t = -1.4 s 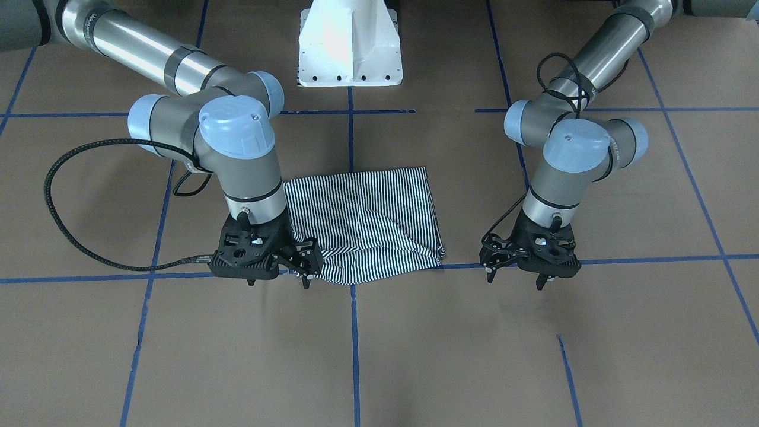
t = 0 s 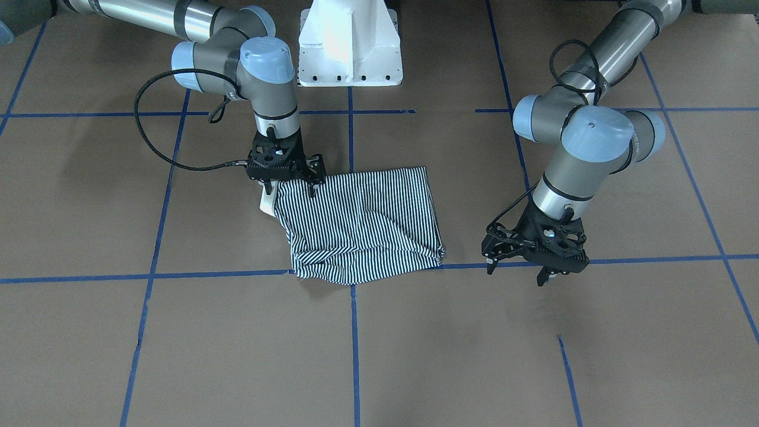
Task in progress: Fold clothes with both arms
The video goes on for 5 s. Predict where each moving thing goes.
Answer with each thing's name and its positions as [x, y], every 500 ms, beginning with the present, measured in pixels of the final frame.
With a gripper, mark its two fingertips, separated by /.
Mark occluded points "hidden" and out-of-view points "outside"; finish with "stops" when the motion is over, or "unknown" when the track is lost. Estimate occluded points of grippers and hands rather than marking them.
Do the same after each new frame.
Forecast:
robot's left gripper: [537, 283]/[491, 272] [536, 283]/[491, 272] [540, 273]/[494, 261] [559, 243]/[513, 229] [642, 232]/[591, 215] [672, 231]/[619, 213] [742, 230]/[688, 216] outside outside outside outside
robot's right gripper: [312, 195]/[272, 193] [315, 195]/[275, 194] [308, 199]/[266, 197] [243, 189]/[195, 190] [68, 171]/[10, 180] outside outside stops

